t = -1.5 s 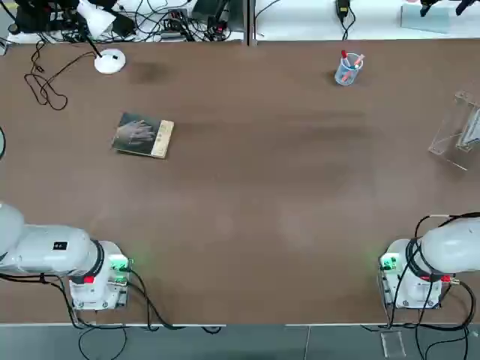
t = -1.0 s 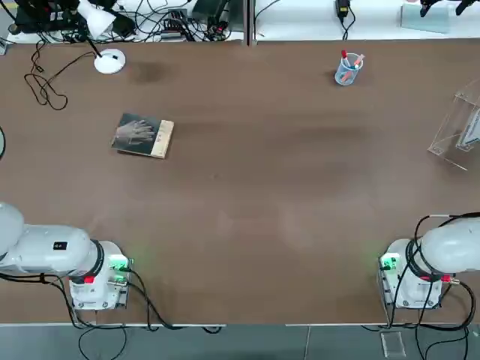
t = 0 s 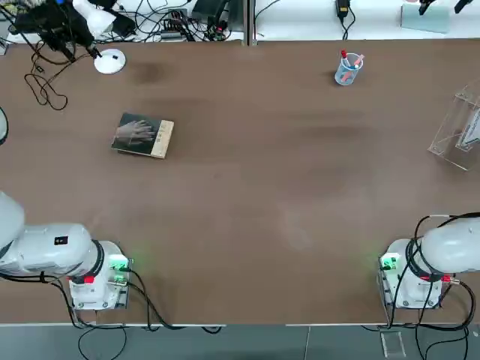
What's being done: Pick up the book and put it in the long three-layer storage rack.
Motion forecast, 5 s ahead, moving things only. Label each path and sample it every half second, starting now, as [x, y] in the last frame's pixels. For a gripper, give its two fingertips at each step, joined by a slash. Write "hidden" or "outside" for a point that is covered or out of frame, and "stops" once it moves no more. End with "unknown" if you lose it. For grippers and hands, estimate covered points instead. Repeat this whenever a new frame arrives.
left gripper: [73, 61]/[97, 56] [81, 72]/[101, 68] [89, 83]/[106, 79] [91, 97]/[102, 93] [101, 106]/[108, 101] [105, 110]/[113, 103] [111, 112]/[117, 106] [115, 116]/[121, 111] [119, 118]/[124, 113] [122, 119]/[127, 114] [127, 120]/[132, 116]

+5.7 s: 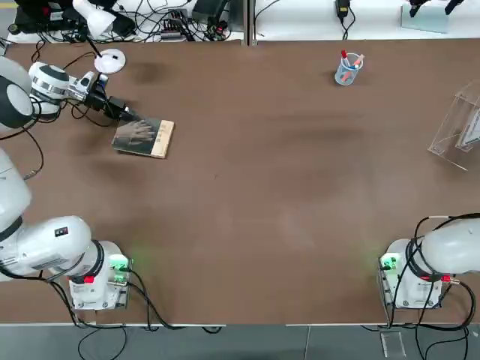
dark-covered paperback book: [143, 136] [143, 136] [143, 136] [144, 136] [144, 136] [144, 135] [149, 126] [155, 114] [161, 103] [182, 94] [200, 84]
left gripper: [131, 121]/[136, 117] [132, 120]/[135, 117] [133, 120]/[135, 118] [134, 120]/[136, 119] [134, 120]/[137, 119] [134, 119]/[136, 117] [138, 108]/[140, 106] [144, 94]/[146, 92] [149, 80]/[151, 79] [170, 71]/[173, 70] [187, 61]/[189, 60]

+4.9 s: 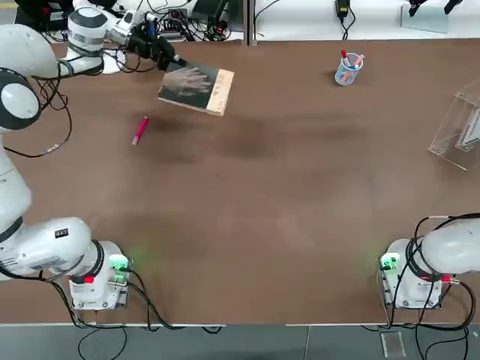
dark-covered paperback book: [196, 88] [216, 68] [241, 55] [265, 49] [287, 47] [296, 48] stops
left gripper: [184, 65]/[186, 63] [200, 48]/[202, 46] [221, 38]/[222, 36] [243, 34]/[244, 32] [261, 34]/[262, 32] [270, 36]/[271, 34] stops
right gripper: [411, 16]/[446, 13] [407, 15]/[441, 13] [401, 14]/[435, 14] [396, 18]/[429, 19] [383, 23]/[413, 26] [378, 17]/[403, 27] [383, 8]/[398, 27] [377, 7]/[382, 33] [364, 11]/[360, 40] [354, 11]/[348, 42] [341, 12]/[336, 44]

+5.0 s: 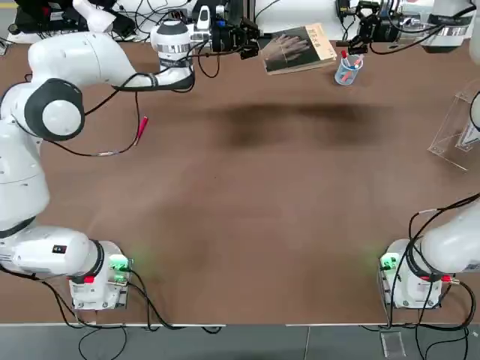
dark-covered paperback book: [297, 49] [297, 49] [297, 49] [297, 49] [297, 49] [297, 50] [298, 50] [299, 50] [302, 49] [306, 49] [312, 52]
left gripper: [271, 38]/[272, 35] [271, 38]/[272, 36] [271, 38]/[272, 36] [271, 38]/[272, 36] [271, 38]/[272, 36] [271, 38]/[272, 36] [271, 38]/[272, 36] [271, 40]/[272, 35] [268, 43]/[272, 32] [264, 46]/[270, 29] [255, 45]/[263, 24]
right gripper: [341, 12]/[336, 44] [333, 18]/[330, 52] [325, 24]/[323, 59] [320, 30]/[319, 64] [317, 35]/[316, 67] [314, 41]/[314, 69] [311, 48]/[315, 64] [311, 51]/[318, 60] [315, 49]/[322, 58] [320, 49]/[327, 57] [326, 51]/[333, 58]

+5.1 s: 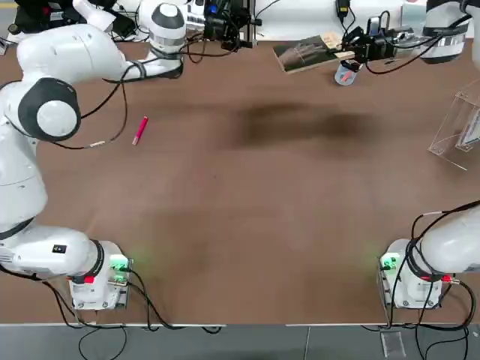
dark-covered paperback book: [313, 52] [343, 54] [373, 56] [403, 58] [427, 63] [449, 67] [463, 75] [475, 81] [478, 86] [478, 91] [478, 96]
left gripper: [253, 45]/[262, 22] [235, 44]/[249, 22] [213, 42]/[225, 22] [189, 39]/[193, 20] [172, 35]/[177, 17] [152, 32]/[160, 15] [129, 34]/[140, 18] [110, 34]/[129, 23] [92, 34]/[120, 28] [83, 39]/[110, 32] [76, 43]/[103, 35]
right gripper: [327, 51]/[334, 58] [358, 50]/[364, 57] [389, 50]/[394, 56] [419, 49]/[424, 56] [440, 53]/[445, 59] [459, 58]/[464, 63] [465, 65]/[469, 69] outside outside outside outside

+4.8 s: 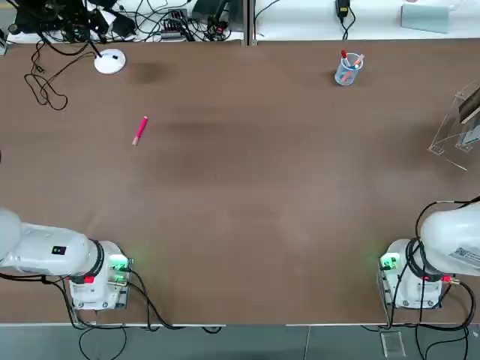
left gripper: [78, 43]/[104, 34] [73, 42]/[100, 36] [61, 40]/[93, 37] [54, 39]/[87, 33] stops

